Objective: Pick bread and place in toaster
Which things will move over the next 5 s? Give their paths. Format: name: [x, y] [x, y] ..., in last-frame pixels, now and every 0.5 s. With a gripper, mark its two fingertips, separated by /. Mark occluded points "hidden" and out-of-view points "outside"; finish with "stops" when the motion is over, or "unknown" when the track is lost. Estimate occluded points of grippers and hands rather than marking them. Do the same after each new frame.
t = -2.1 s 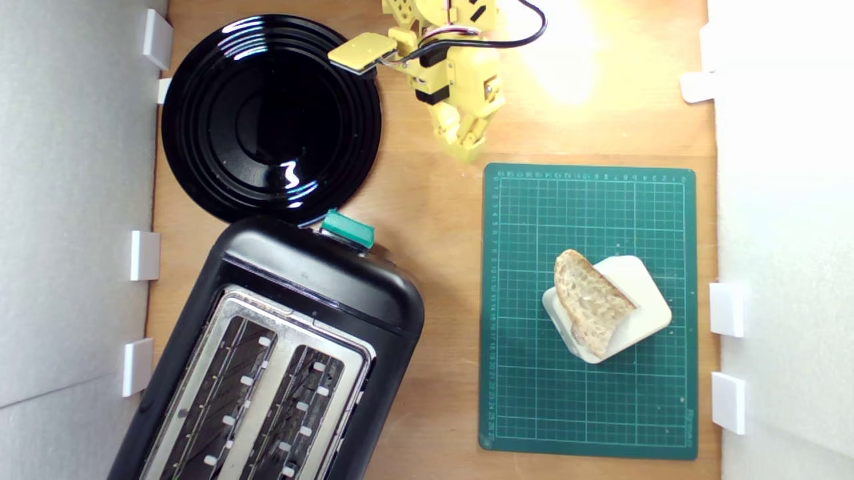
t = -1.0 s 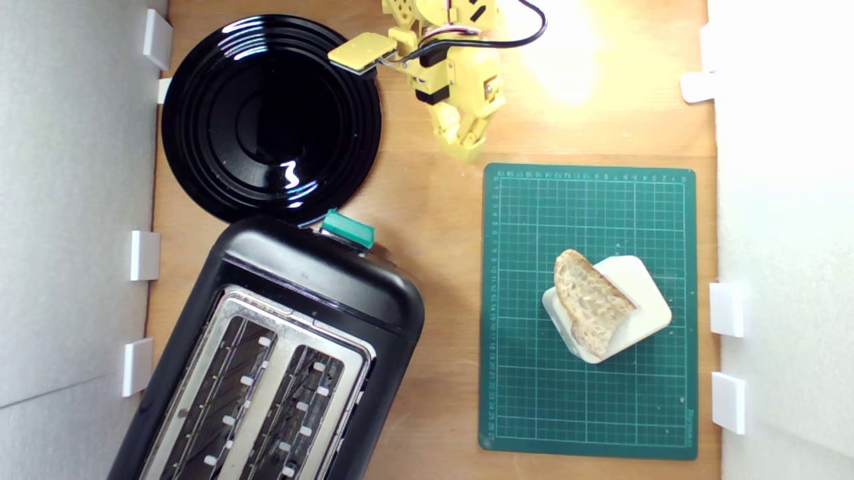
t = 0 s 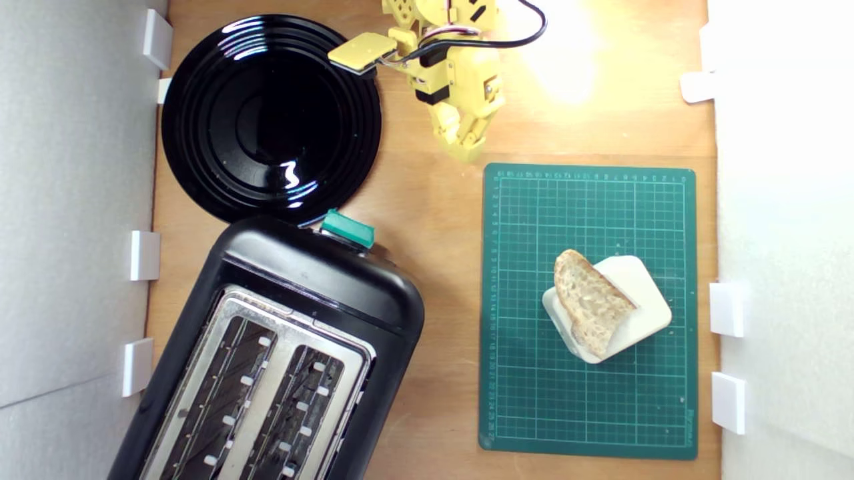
yellow robot gripper: [460, 157]/[470, 161] [460, 157]/[470, 161] [467, 183]/[477, 186] [488, 201]/[497, 205] [510, 205]/[521, 210] [532, 207]/[546, 212] [531, 207]/[553, 216] [530, 208]/[560, 220] [531, 213]/[568, 227] [540, 227]/[574, 243] [546, 239]/[579, 257]

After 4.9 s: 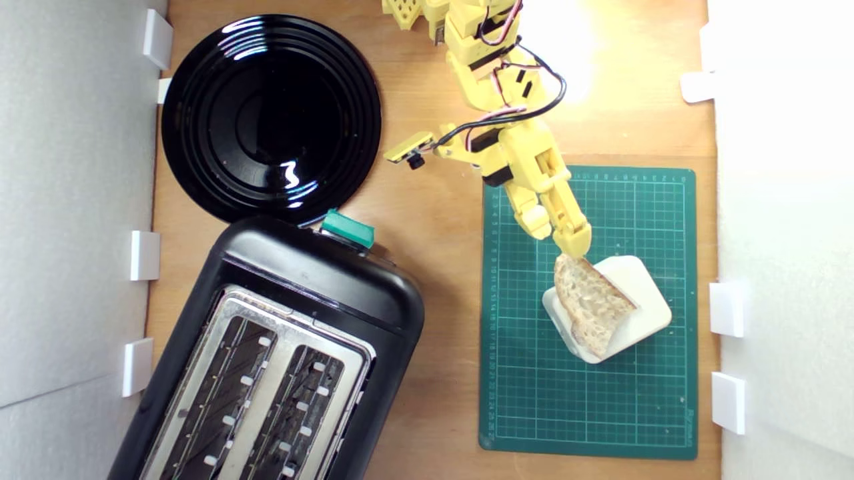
slice of bread: [592, 303] [592, 303] [592, 303] [592, 303] [592, 303] [592, 303] [592, 303] [594, 305] [592, 308] [592, 309] [606, 320]
yellow robot gripper: [544, 237]/[578, 255] [550, 248]/[582, 267] [552, 253]/[587, 272] [555, 258]/[589, 278] [558, 263]/[591, 283] [559, 266]/[592, 286] [560, 267]/[590, 284] [564, 269]/[584, 281] [566, 271]/[583, 281] [566, 271]/[583, 281] [572, 276]/[594, 288]

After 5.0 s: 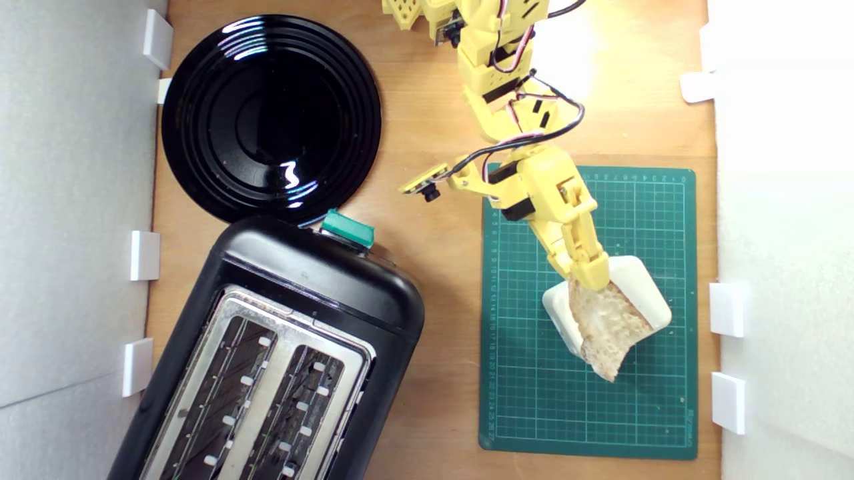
slice of bread: [606, 320] [624, 333] [626, 337] [576, 323] [477, 284] [367, 240] [295, 233] [255, 242] [246, 266] [235, 283] [213, 297]
yellow robot gripper: [572, 276]/[594, 288] [583, 281]/[610, 293] [572, 273]/[610, 278] [526, 255]/[576, 259] [436, 218]/[490, 225] [338, 177]/[391, 188] [278, 171]/[324, 192] [244, 178]/[285, 205] [236, 202]/[276, 230] [225, 214]/[267, 241] [207, 229]/[248, 256]

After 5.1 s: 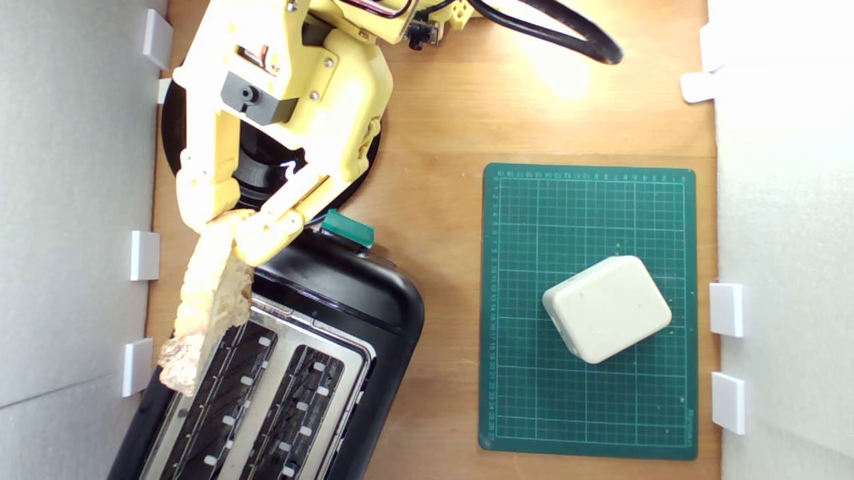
slice of bread: [209, 299] [194, 314] [207, 324] [223, 339] [234, 356] [232, 358] [226, 360] [222, 366] [224, 377] [230, 391] [235, 404]
yellow robot gripper: [204, 231]/[246, 259] [192, 245]/[232, 274] [201, 261]/[239, 289] [215, 280]/[253, 308] [225, 297]/[263, 325] [221, 302]/[259, 329] [214, 307]/[253, 334] [210, 314]/[249, 340] [229, 319]/[269, 348] [265, 321]/[308, 355] [312, 311]/[356, 347]

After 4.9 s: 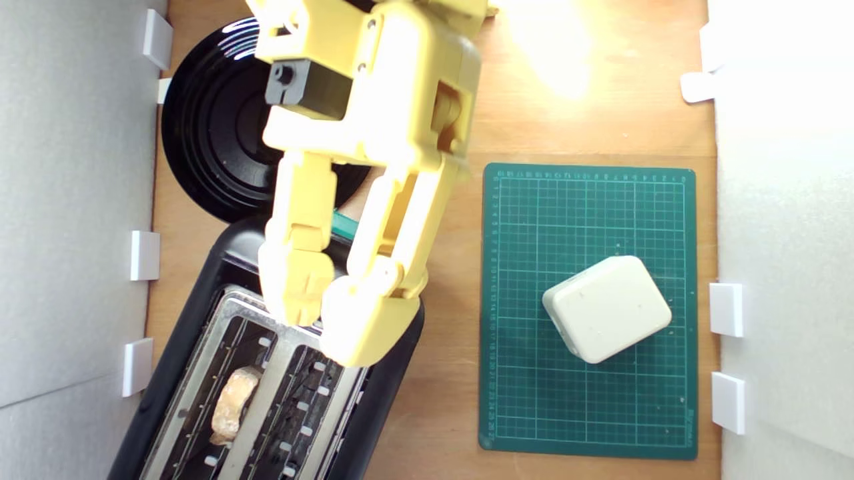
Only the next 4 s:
yellow robot gripper: [296, 323]/[342, 361] [412, 236]/[451, 258] [468, 175]/[500, 188] [456, 168]/[474, 173] [452, 167]/[464, 172] stops

